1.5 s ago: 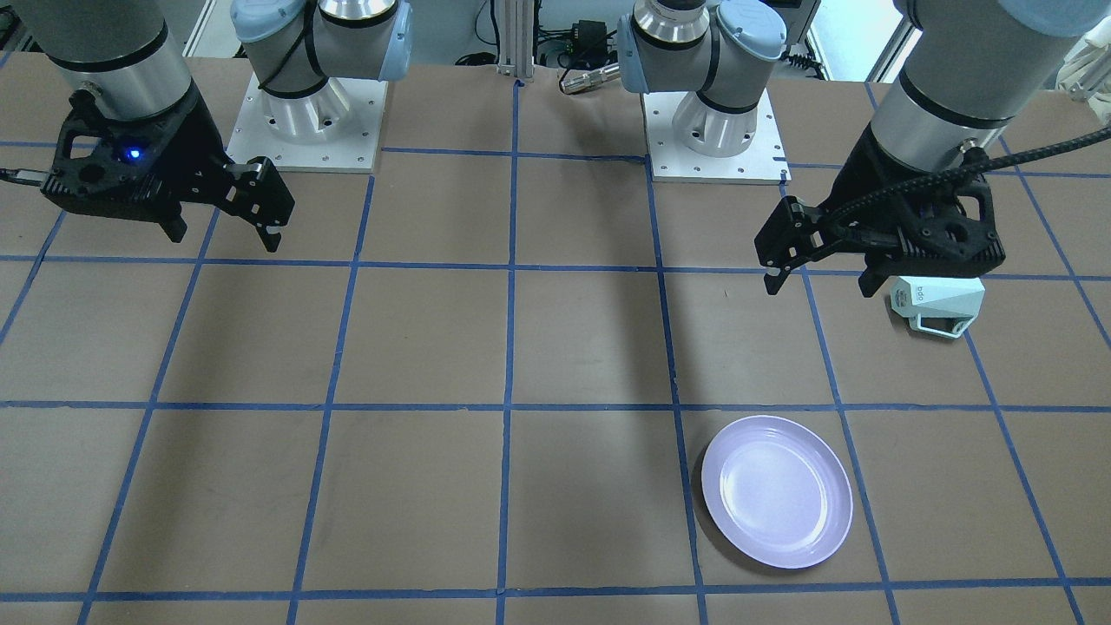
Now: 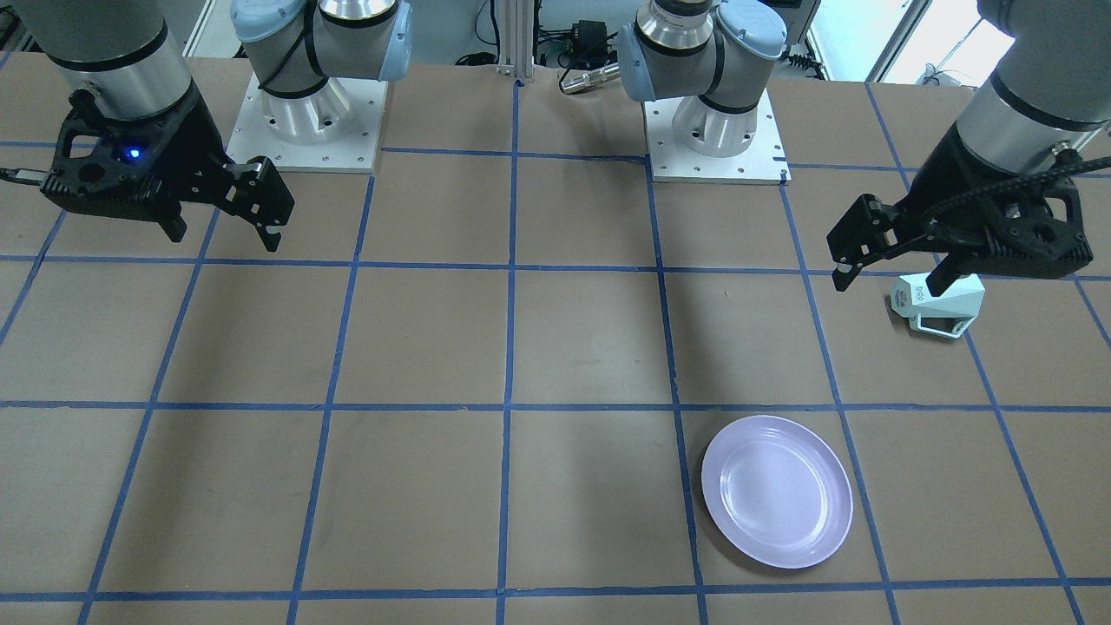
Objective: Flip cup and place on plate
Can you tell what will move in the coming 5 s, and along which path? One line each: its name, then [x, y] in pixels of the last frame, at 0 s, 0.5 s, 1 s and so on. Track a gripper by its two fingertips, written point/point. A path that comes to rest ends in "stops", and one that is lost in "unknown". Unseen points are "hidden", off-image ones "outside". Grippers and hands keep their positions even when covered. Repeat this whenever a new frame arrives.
robot's left gripper: [925, 291]/[839, 286] [958, 282]/[872, 274] [1002, 268]/[918, 254] [1061, 244]/[985, 232] [1082, 230]/[1017, 220] [1091, 231]/[1034, 218] [1085, 247]/[1045, 234] [1063, 261]/[1039, 249] [1028, 272]/[1015, 256] [1001, 279]/[996, 260] [982, 286]/[978, 261]

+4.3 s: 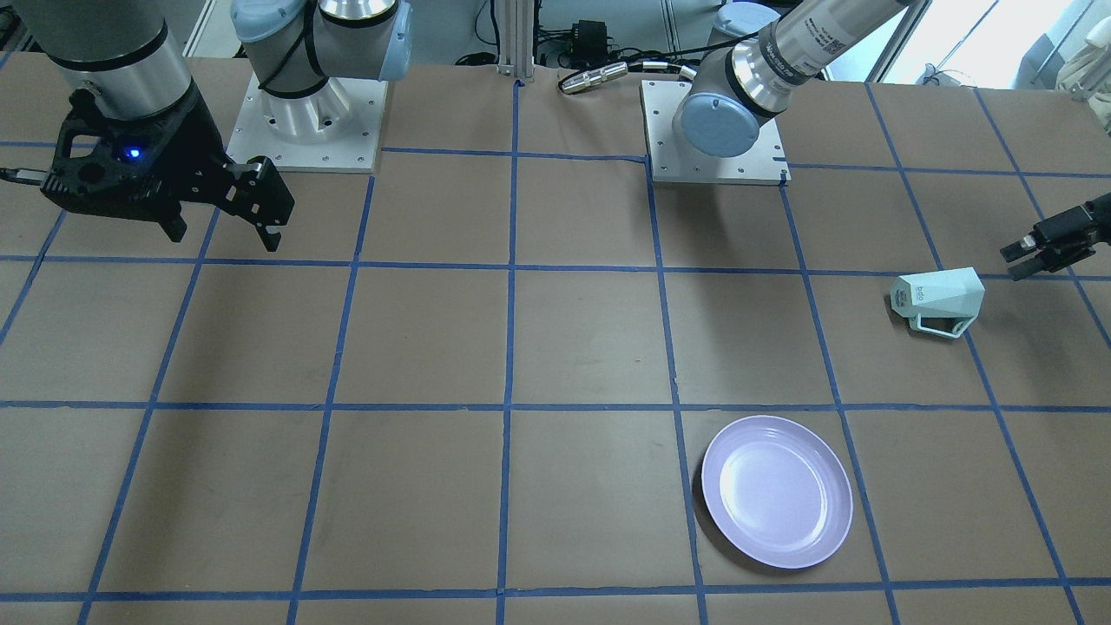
robot's left gripper: [1010, 276]/[1003, 258] [988, 283]/[984, 260] [969, 290]/[968, 261] [954, 298]/[956, 268] [943, 307]/[949, 277] [934, 306]/[943, 275] [933, 308]/[942, 277] [930, 306]/[934, 293] [930, 307]/[933, 296] [933, 304]/[935, 297] [944, 298]/[945, 295]

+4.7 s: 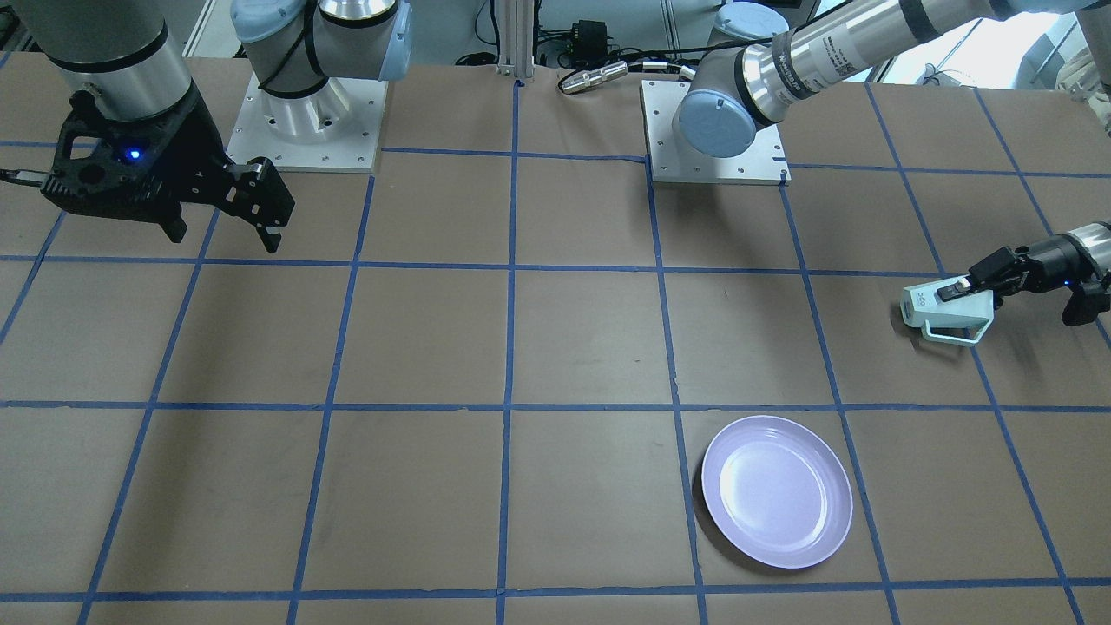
mint green faceted cup: [948, 309] [959, 305] [969, 302] [971, 299] [954, 305] [906, 325] [858, 361] [841, 395] [829, 430] [816, 454] [804, 461]
robot's left gripper: [937, 302]/[939, 296] [948, 296]/[949, 293] [955, 291]/[955, 288] [961, 287]/[961, 284] [939, 297]/[939, 295] [876, 322]/[874, 321] [818, 352]/[813, 351] [805, 382]/[798, 381] [804, 412]/[798, 411] [783, 443]/[776, 442] [760, 458]/[754, 457]

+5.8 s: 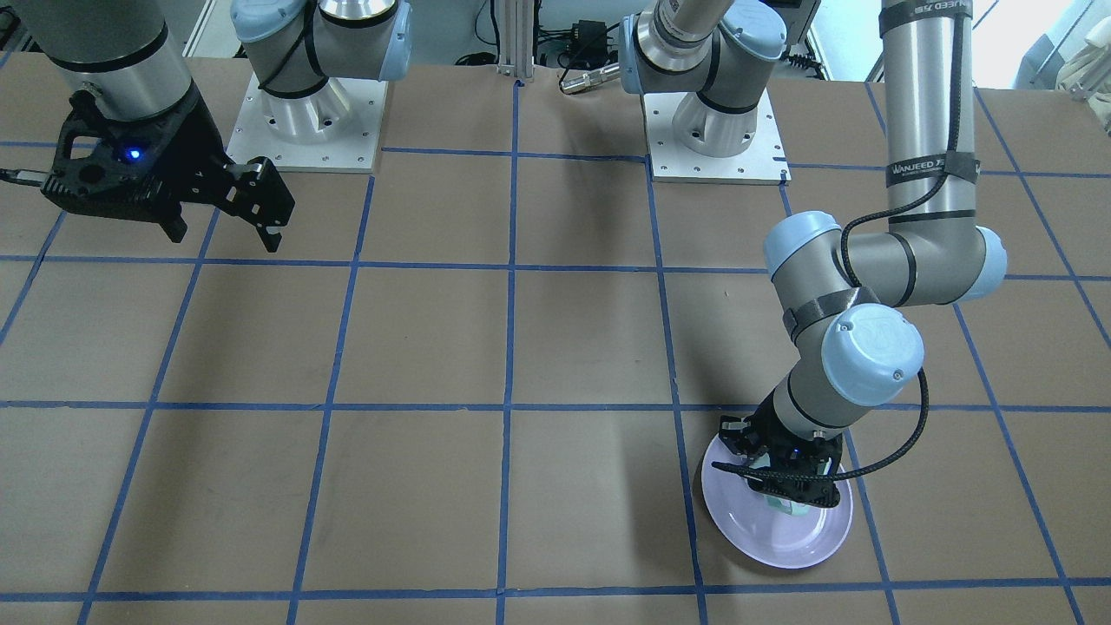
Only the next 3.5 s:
robot's left gripper: [752, 462]/[746, 461] [769, 464]/[729, 455] [782, 457]/[714, 442] [773, 428]/[700, 414] [801, 345]/[719, 336] [822, 282]/[734, 274] [825, 270]/[736, 262] [826, 268]/[737, 261]

